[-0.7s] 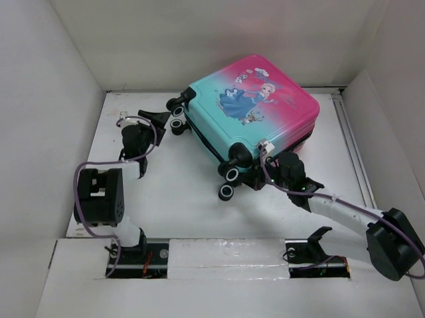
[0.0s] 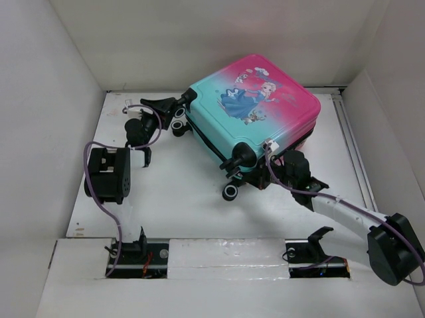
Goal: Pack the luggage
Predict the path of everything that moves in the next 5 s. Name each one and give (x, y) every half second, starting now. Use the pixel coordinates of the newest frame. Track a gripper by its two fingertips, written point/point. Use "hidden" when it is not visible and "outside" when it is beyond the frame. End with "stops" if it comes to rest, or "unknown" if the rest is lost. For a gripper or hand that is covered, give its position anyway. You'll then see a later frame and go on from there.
pink and teal suitcase: (248, 117) (248, 117) (248, 117) (238, 114) (228, 110) (232, 109) (236, 111) (236, 114) (236, 117) stops
robot's left gripper: (172, 111)/(173, 98) (176, 104)/(177, 93) (177, 100)/(177, 93) (162, 112)/(162, 105) (172, 134)/(175, 129) (195, 144)/(199, 139) (204, 148)/(209, 145) (206, 156)/(216, 153) (185, 168)/(191, 167) (197, 185)/(208, 184) (206, 175)/(215, 175)
robot's right gripper: (242, 177)/(242, 177) (242, 178)/(242, 178) (242, 177)/(242, 177) (246, 164)/(246, 164) (250, 162)/(250, 162) (215, 159)/(215, 159) (198, 164)/(198, 164) (205, 186)/(212, 183) (217, 194)/(229, 185) (217, 187)/(231, 177) (218, 186)/(232, 176)

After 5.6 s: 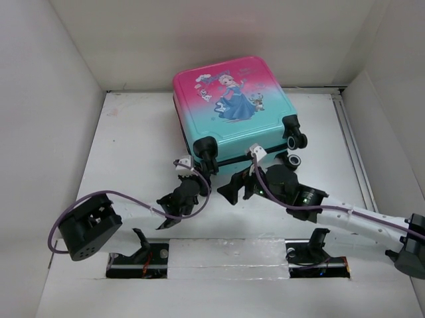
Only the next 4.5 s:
pink and teal suitcase: (235, 115) (234, 115) (234, 115) (233, 114) (233, 114) (234, 115) (236, 118) (239, 118) (235, 128) (233, 131)
robot's left gripper: (206, 171)/(208, 171) (203, 172)/(205, 172) (202, 172)/(204, 171) (200, 171)/(202, 171) (200, 171)/(202, 170) (199, 171)/(201, 171) (196, 171)/(198, 171) (195, 166)/(197, 165) (151, 155)/(169, 142) (152, 153)/(170, 143)
robot's right gripper: (217, 188)/(233, 176) (201, 177)/(218, 167) (196, 169)/(214, 162) (194, 158)/(206, 155) (191, 162)/(212, 156) (194, 159)/(207, 156) (213, 169)/(225, 165) (220, 175)/(231, 170) (217, 185)/(228, 179) (209, 198)/(228, 182)

